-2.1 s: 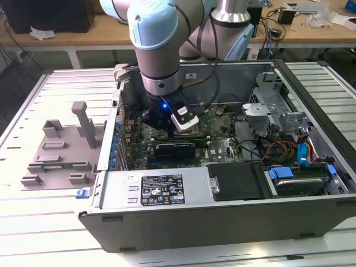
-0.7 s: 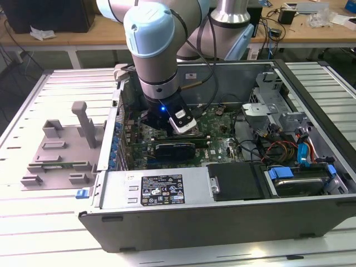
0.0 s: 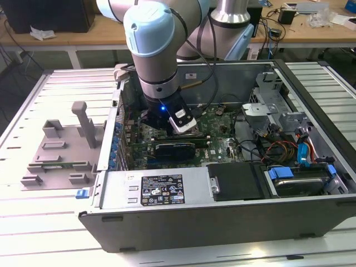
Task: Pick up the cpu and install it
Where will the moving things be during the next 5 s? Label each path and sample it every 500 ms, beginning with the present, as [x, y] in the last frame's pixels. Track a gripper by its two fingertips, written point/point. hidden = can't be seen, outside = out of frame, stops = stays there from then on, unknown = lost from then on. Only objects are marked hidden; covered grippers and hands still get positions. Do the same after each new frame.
gripper: [170, 133]/[170, 133] [170, 131]/[170, 131] [170, 130]/[170, 130] [170, 129]/[170, 129] [170, 125]/[170, 125] [170, 121]/[170, 121] [172, 120]/[172, 120] [175, 122]/[175, 122] [175, 123]/[175, 123] [175, 124]/[174, 124] [175, 128]/[175, 128]

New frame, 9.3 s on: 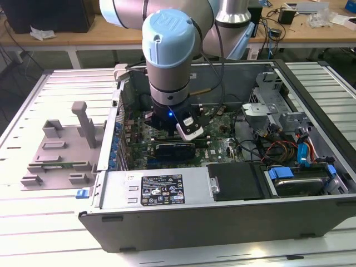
gripper: [171, 133]/[171, 133] [171, 133]/[170, 133] [171, 133]/[170, 133] [170, 123]/[170, 123] [171, 120]/[170, 120] [173, 122]/[173, 122] [180, 122]/[180, 122] [181, 126]/[181, 126] [178, 130]/[178, 130] [174, 132]/[173, 132] [172, 134]/[171, 134]

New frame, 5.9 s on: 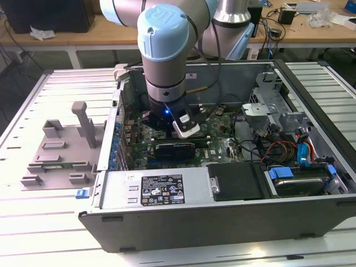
gripper: [169, 135]/[169, 135] [169, 135]/[169, 135] [169, 134]/[168, 134] [169, 131]/[168, 131] [169, 124]/[168, 124] [169, 123]/[169, 123] [177, 124]/[177, 124] [184, 123]/[183, 123] [184, 118]/[184, 118] stops

